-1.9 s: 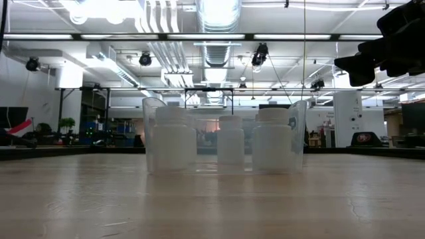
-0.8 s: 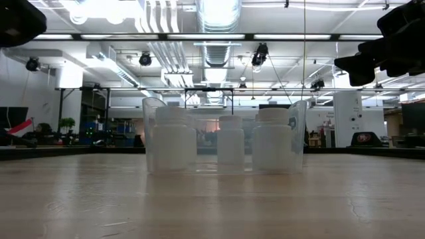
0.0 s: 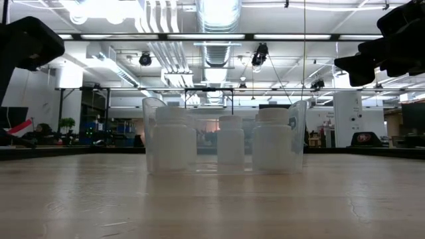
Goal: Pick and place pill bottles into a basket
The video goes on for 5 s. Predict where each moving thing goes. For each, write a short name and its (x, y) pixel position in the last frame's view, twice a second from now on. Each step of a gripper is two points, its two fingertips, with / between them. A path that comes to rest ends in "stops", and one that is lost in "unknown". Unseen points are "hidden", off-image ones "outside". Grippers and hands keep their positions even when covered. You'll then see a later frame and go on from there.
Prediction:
white pill bottle: hidden hidden hidden hidden (193, 51) (221, 87) (223, 123) (228, 135) (232, 138) stops
robot's left gripper: outside outside outside (127, 23)/(112, 5) (192, 40)/(189, 30) (220, 73)/(219, 66) (224, 100)/(225, 96) (226, 104)/(228, 99) (224, 107)/(226, 99) (231, 47)/(228, 30) (242, 17)/outside

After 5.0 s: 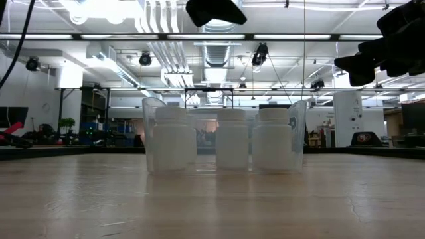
robot's left gripper: (242, 17)/outside (241, 35)/(238, 22) (202, 22)/(196, 5) outside outside (103, 22)/(87, 3) (106, 61)/(95, 48) (109, 71)/(99, 60) (110, 77)/(100, 67) (110, 82)/(100, 72) (110, 83)/(100, 74)

